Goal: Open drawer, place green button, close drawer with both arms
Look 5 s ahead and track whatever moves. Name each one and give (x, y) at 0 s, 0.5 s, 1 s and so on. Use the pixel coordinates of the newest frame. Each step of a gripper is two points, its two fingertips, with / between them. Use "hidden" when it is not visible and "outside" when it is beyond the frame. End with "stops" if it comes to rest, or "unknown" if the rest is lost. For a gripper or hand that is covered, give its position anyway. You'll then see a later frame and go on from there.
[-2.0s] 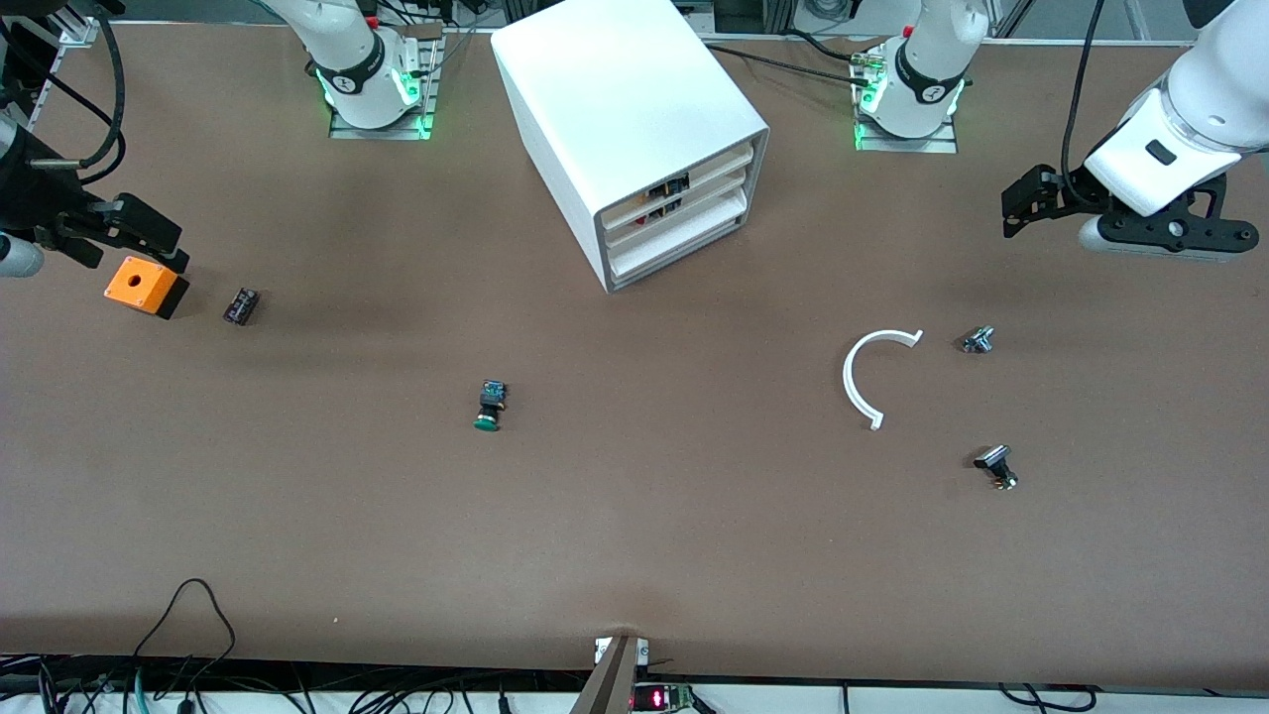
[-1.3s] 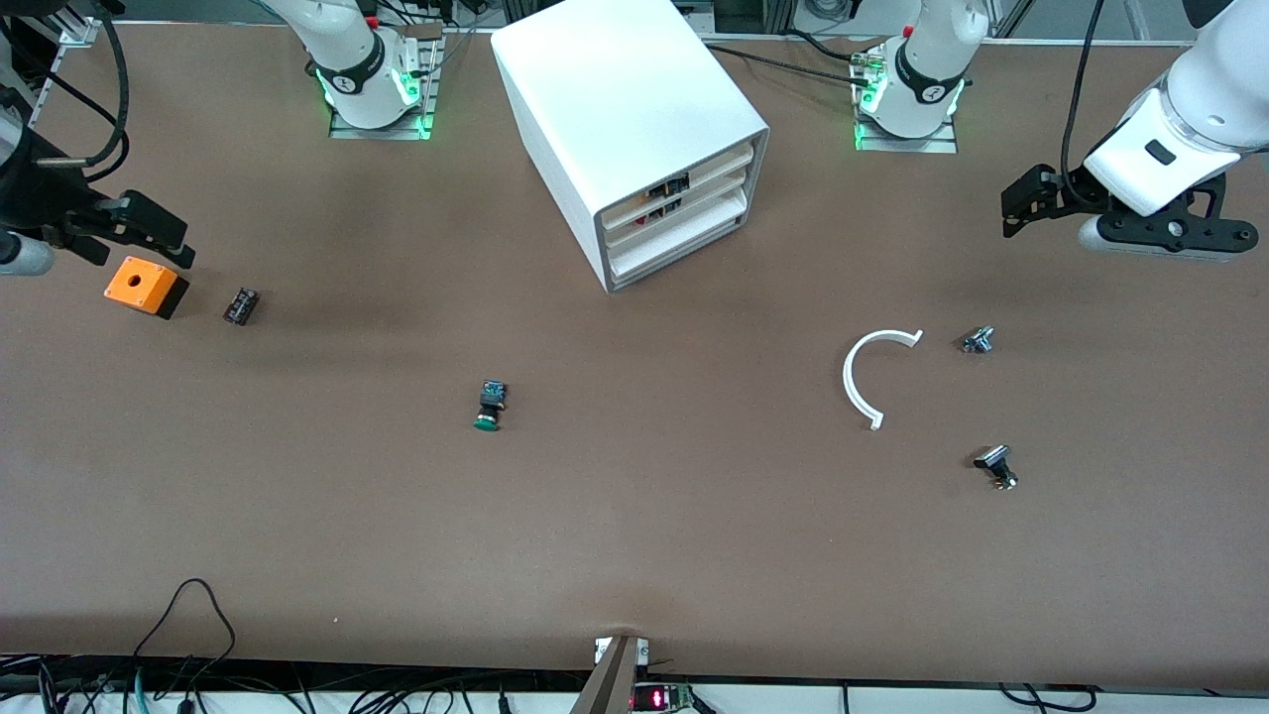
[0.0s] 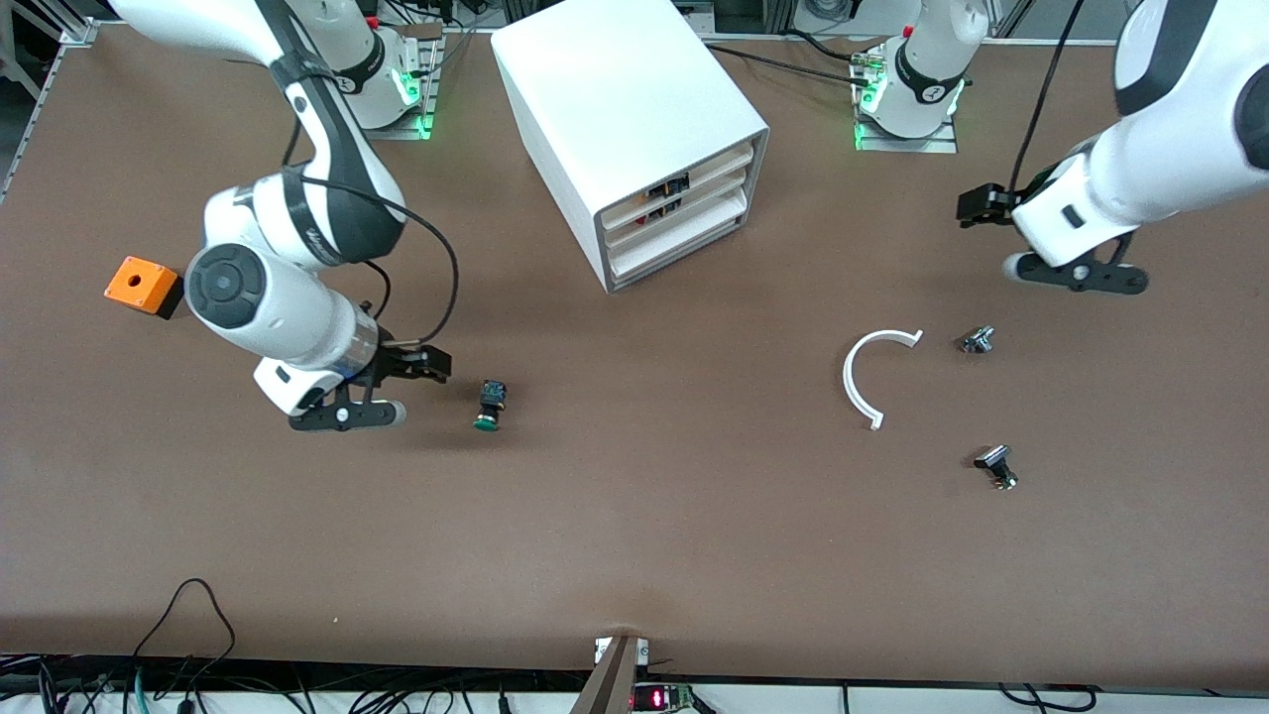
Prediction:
green button: (490, 405) (490, 405) (490, 405) (490, 405) (490, 405) (487, 405) (479, 406) (468, 409) (498, 404) (578, 371) (666, 336)
white drawer: (648, 186) (648, 186) (648, 186) (648, 186) (648, 186) (648, 186) (648, 186) (648, 186) (667, 217) (692, 255) (696, 260)
robot's left gripper: (963, 220)/(1035, 230) (867, 244)/(914, 265) (795, 276)/(821, 298) (735, 248)/(753, 271) (707, 245)/(716, 266) (685, 233)/(691, 251) (681, 230)/(684, 239) (681, 233)/(682, 236) (697, 264)/(698, 267) (725, 303)/(727, 307) (750, 303)/(766, 325)
robot's right gripper: (380, 381)/(440, 377) (424, 402)/(480, 398) (461, 404)/(513, 398) (463, 401)/(514, 396) (473, 401)/(506, 399) (478, 403)/(501, 403) (473, 395)/(496, 399) (466, 397)/(486, 408) (495, 391)/(512, 409) (577, 356)/(594, 376) (671, 324)/(689, 343)

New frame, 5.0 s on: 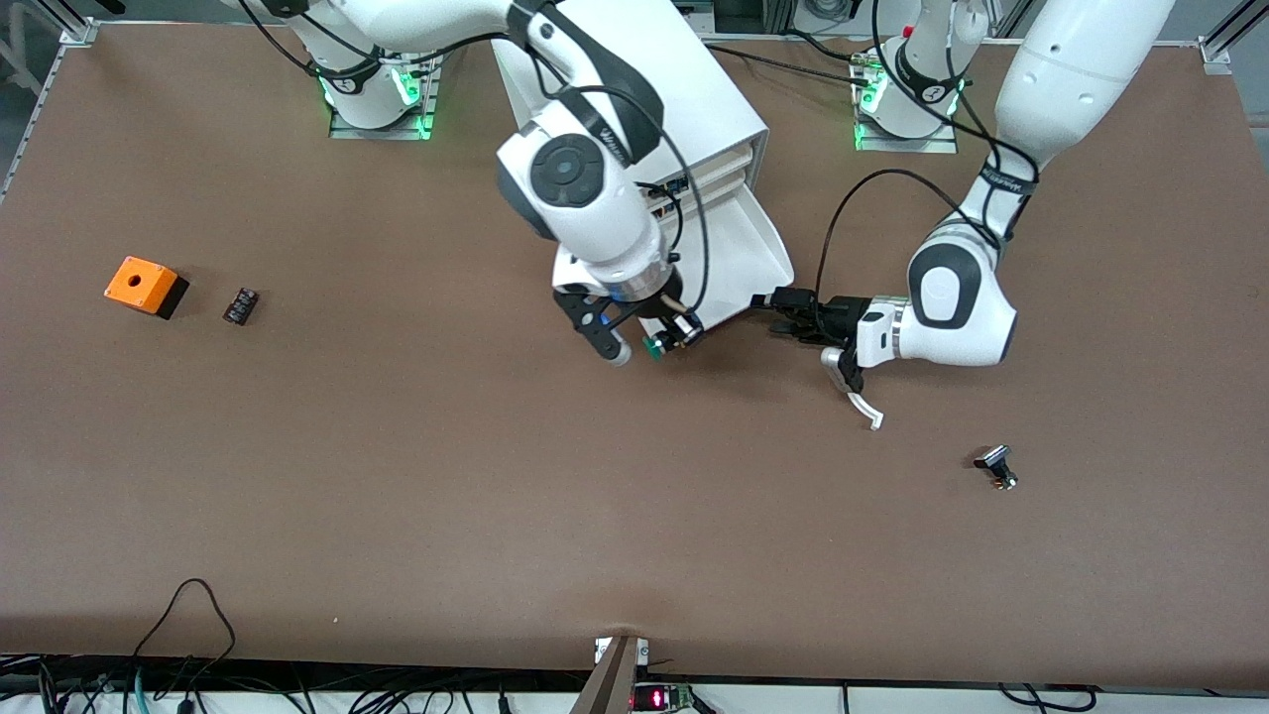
green button: (668, 335) (694, 322) (700, 319) (700, 318) (700, 317) (700, 317) (700, 317) (700, 317) (697, 314) (682, 295) (665, 264)
white drawer: (696, 260) (696, 260) (696, 260) (696, 260) (696, 260) (696, 260) (696, 260) (696, 260) (694, 257) (680, 237) (661, 207)
robot's left gripper: (751, 303)/(768, 325) (803, 282)/(843, 298) (876, 287)/(936, 288) (911, 307)/(976, 306) (913, 319)/(978, 317) (857, 338)/(916, 335) (824, 362)/(881, 355) (759, 375)/(809, 363) (719, 356)/(766, 340) (686, 318)/(732, 300) (661, 286)/(706, 267)
robot's right gripper: (673, 324)/(690, 342) (698, 309)/(713, 326) (703, 312)/(716, 329) (699, 300)/(728, 339) (618, 353)/(662, 390) (415, 386)/(476, 408) (296, 361)/(359, 377) (164, 307)/(234, 316) (139, 248)/(213, 256) stops

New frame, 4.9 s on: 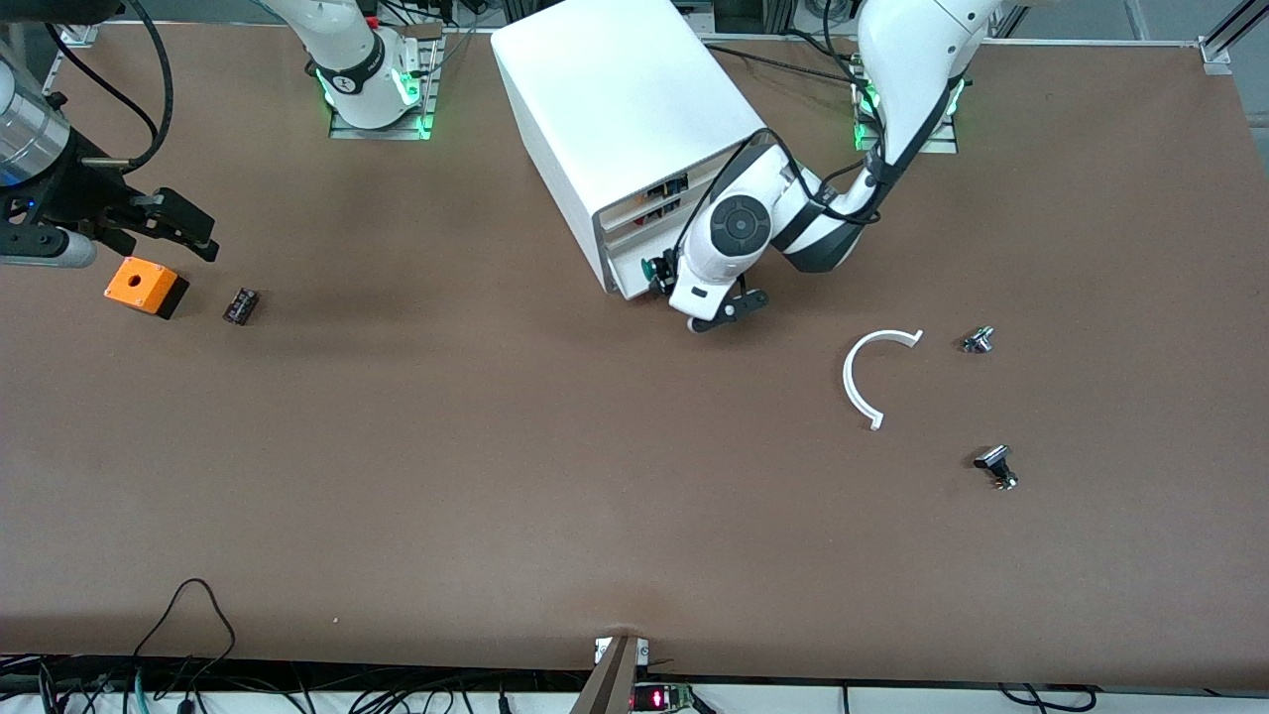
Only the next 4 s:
green button: (666, 266) (658, 249) (652, 238) stops
white drawer: (662, 208) (654, 194) stops
robot's left gripper: (664, 289)/(709, 270) (653, 276)/(698, 256) (650, 263)/(694, 242) (668, 286)/(713, 265) (728, 300)/(781, 283) (844, 310)/(909, 301) (960, 310)/(1026, 319) (1034, 281)/(1111, 295) (1028, 270)/(1108, 277)

